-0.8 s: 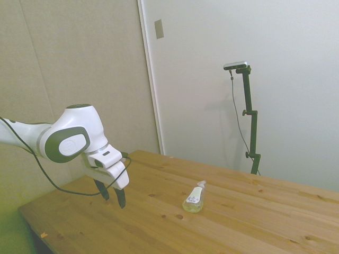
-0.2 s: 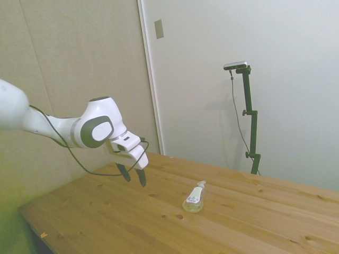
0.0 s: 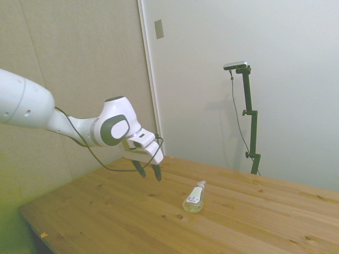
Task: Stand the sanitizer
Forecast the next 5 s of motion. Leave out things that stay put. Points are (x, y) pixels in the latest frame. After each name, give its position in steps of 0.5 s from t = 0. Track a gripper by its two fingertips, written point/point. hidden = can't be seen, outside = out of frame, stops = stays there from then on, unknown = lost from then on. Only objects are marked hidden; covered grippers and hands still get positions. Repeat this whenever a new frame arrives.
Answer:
clear sanitizer pump bottle: (194, 199) (194, 199) (194, 199) (194, 199) (194, 198) (195, 199) (192, 199) (177, 184) (171, 171) (173, 164) (174, 171)
gripper: (156, 179)/(143, 175) (192, 174)/(178, 171) (208, 183)/(193, 179) (214, 187)/(199, 183) (216, 190)/(201, 185) (213, 191)/(205, 187) (210, 189)/(207, 188) (185, 163)/(182, 162) (175, 155)/(173, 153) (177, 144)/(175, 143) (176, 154)/(174, 153)

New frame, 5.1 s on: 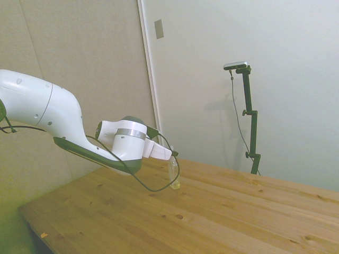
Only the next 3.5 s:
clear sanitizer pump bottle: (174, 171) (172, 174) (168, 176) stops
gripper: (176, 153)/(174, 152) (173, 157)/(171, 156) (173, 162)/(167, 159) (173, 168)/(164, 161) (168, 176)/(158, 169) (158, 186)/(147, 178) (143, 193)/(132, 186) (145, 181)/(131, 176)

